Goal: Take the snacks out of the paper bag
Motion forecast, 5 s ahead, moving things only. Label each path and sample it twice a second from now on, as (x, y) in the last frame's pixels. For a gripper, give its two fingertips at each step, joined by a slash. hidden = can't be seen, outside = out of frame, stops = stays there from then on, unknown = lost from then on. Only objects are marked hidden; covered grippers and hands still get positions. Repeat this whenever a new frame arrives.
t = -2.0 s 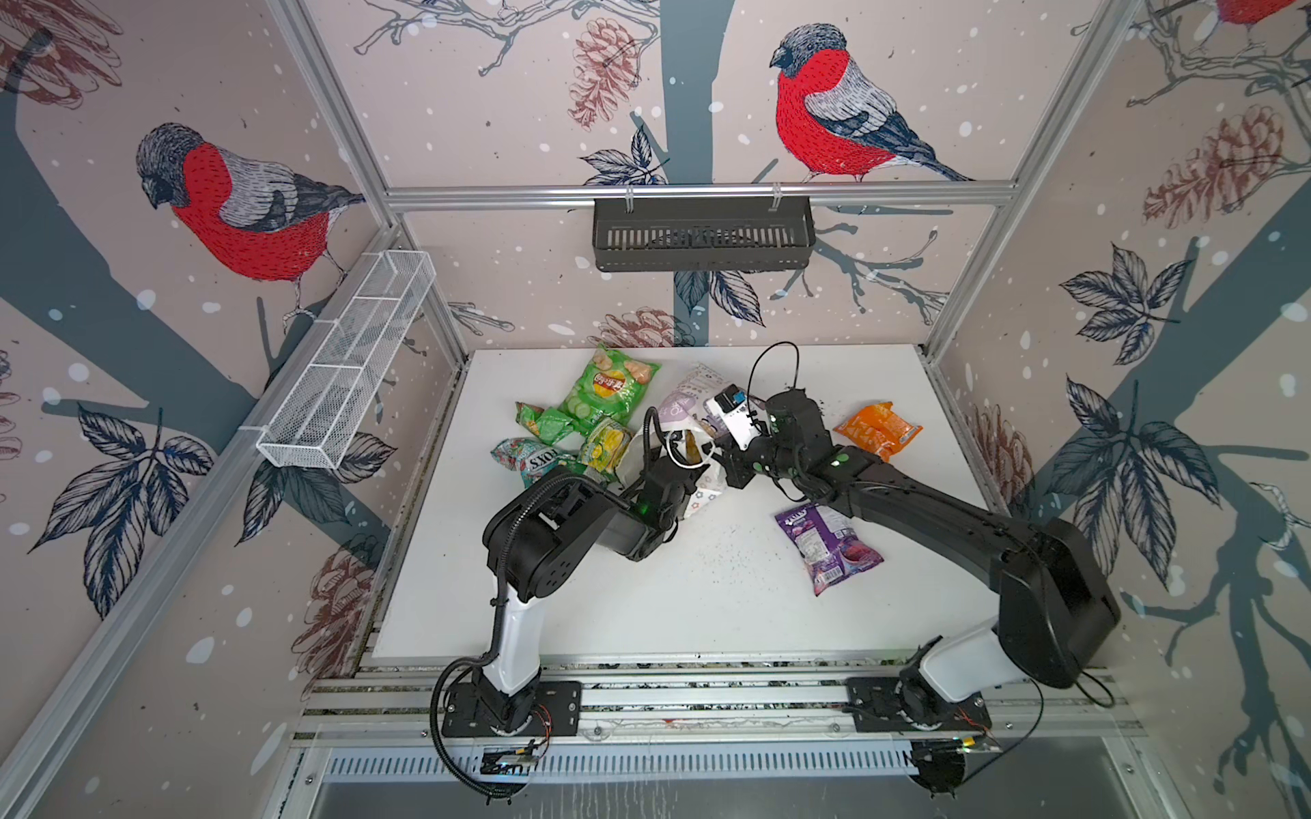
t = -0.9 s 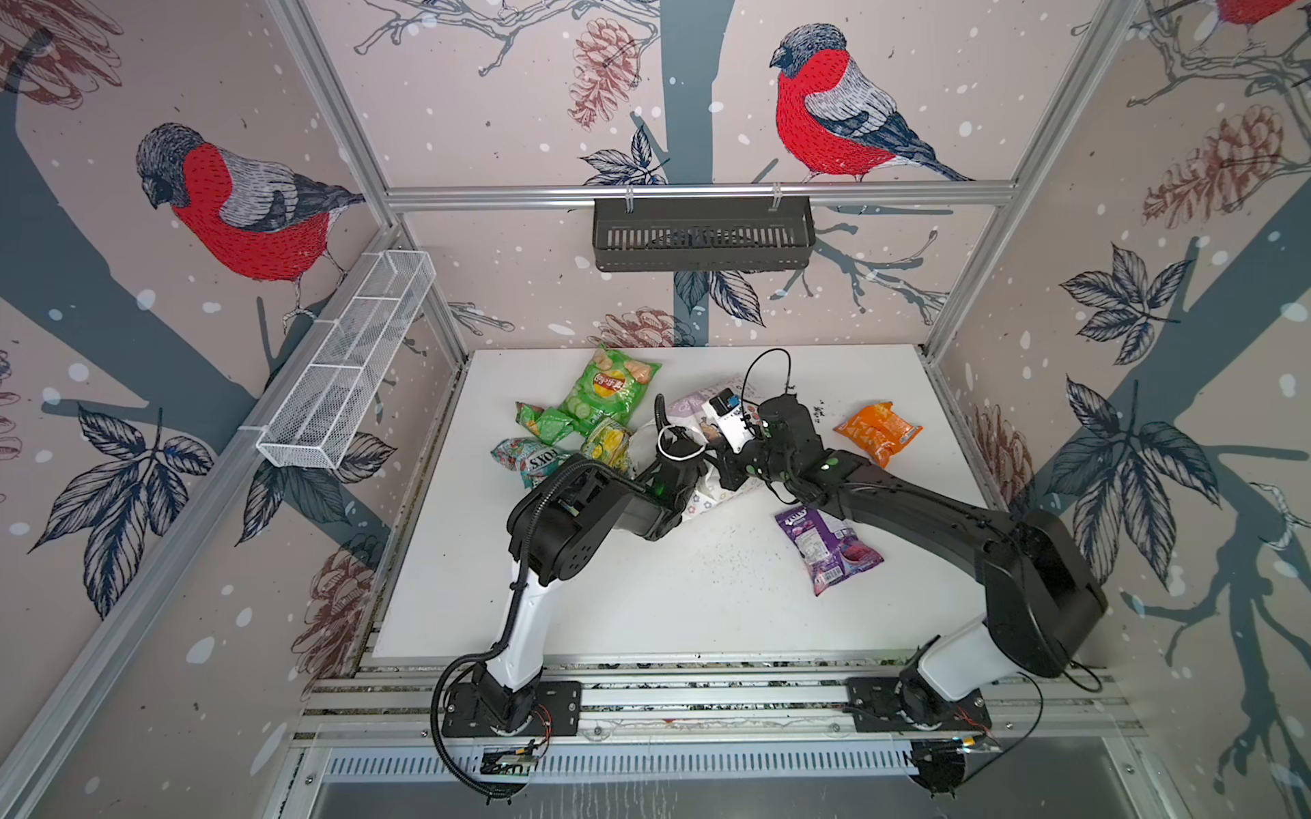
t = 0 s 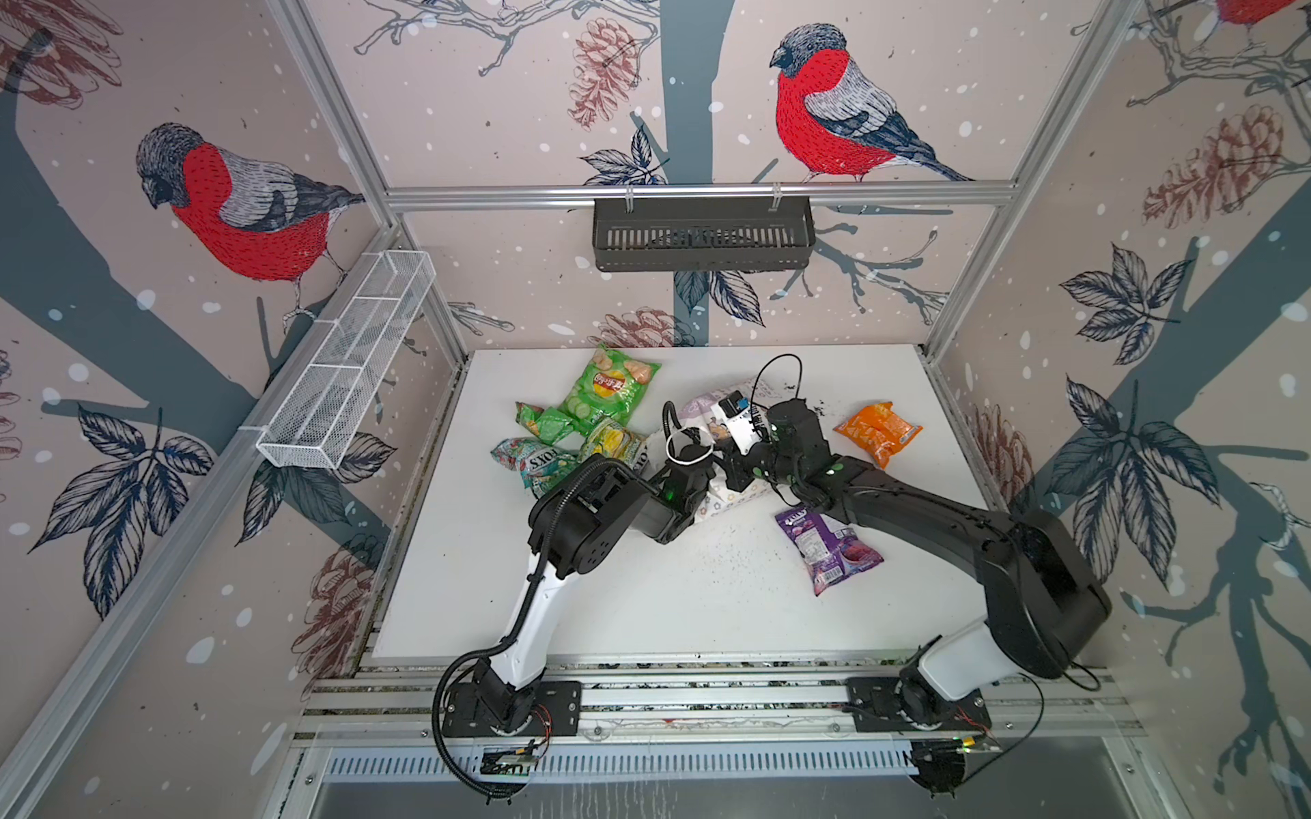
white printed paper bag: (717, 448) (733, 440) (731, 426) (718, 418) (711, 415) (714, 421) (722, 430) (733, 432) (738, 423) stops
robot's left gripper: (731, 442)/(740, 444) (734, 443)/(735, 443) (718, 444)/(719, 444) (700, 434)/(701, 434) (696, 430)/(714, 425) (703, 427)/(730, 414) (735, 434)/(756, 424) (757, 433)/(760, 432) (749, 427)/(750, 427) (728, 426)/(728, 426) (707, 425)/(708, 425)
robot's right gripper: (703, 453)/(704, 452) (723, 453)/(724, 452) (741, 452)/(742, 451) (735, 444)/(736, 444) (714, 443)/(715, 442) (705, 442)/(706, 441) (703, 443)/(704, 442) (715, 443)/(716, 443) (724, 440)/(725, 440) (736, 434)/(737, 434) (742, 436)/(743, 435)

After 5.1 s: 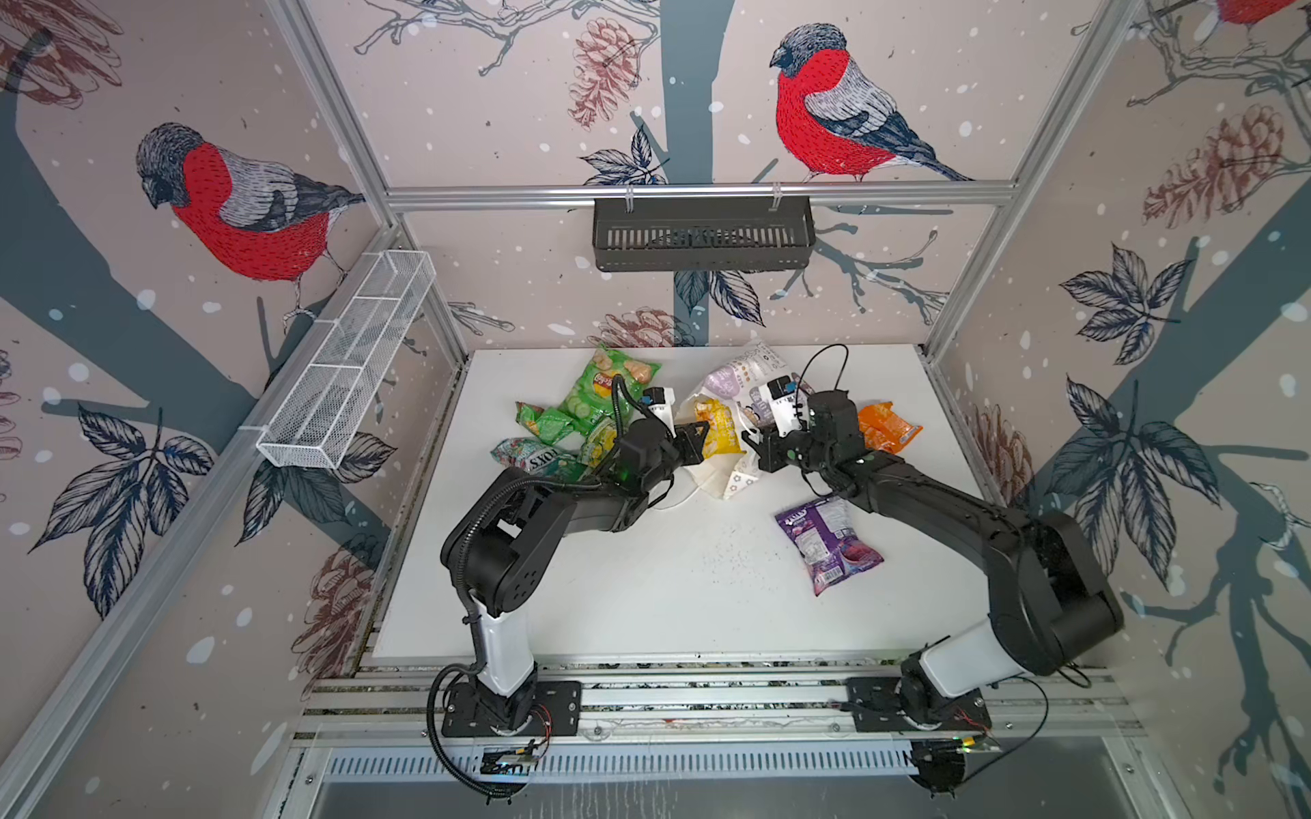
white printed paper bag: (742, 414) (742, 412) (743, 407) (747, 400) (753, 398) (754, 398) (755, 403) (764, 403) stops
yellow snack packet: (717, 428) (707, 424) (692, 418) (647, 417) (567, 423) (531, 426) hidden (561, 424) stops
robot's left gripper: (706, 424)/(707, 424) (694, 421)/(695, 421) (677, 421)/(678, 421) (638, 418)/(639, 418) (560, 428)/(562, 428) (532, 433)/(533, 432) (540, 428)/(541, 428) (531, 419)/(565, 405) (516, 434)/(565, 420) (500, 460)/(552, 448) (486, 477)/(538, 463)
robot's right gripper: (742, 436)/(743, 435) (745, 434)/(746, 434) (745, 425)/(746, 425) (752, 409)/(753, 409) (757, 408)/(758, 407) (755, 405)/(767, 405) (751, 401)/(788, 400) (787, 411)/(833, 411) (819, 420)/(871, 426) (858, 441)/(913, 456) (901, 470)/(956, 498)

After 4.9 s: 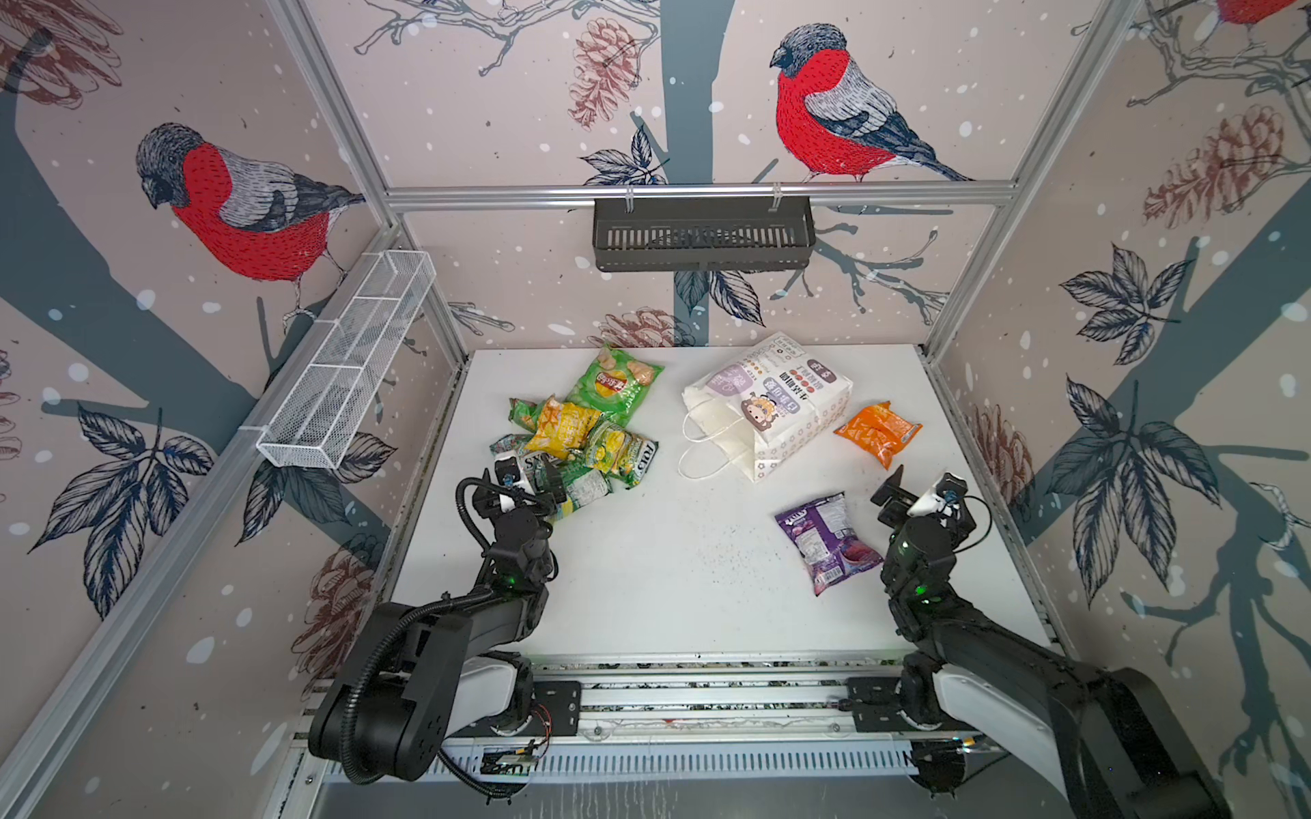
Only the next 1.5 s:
robot's right gripper: (901, 469)/(956, 496) (897, 457)/(950, 483) (907, 455)/(960, 482) (881, 456)/(934, 472)

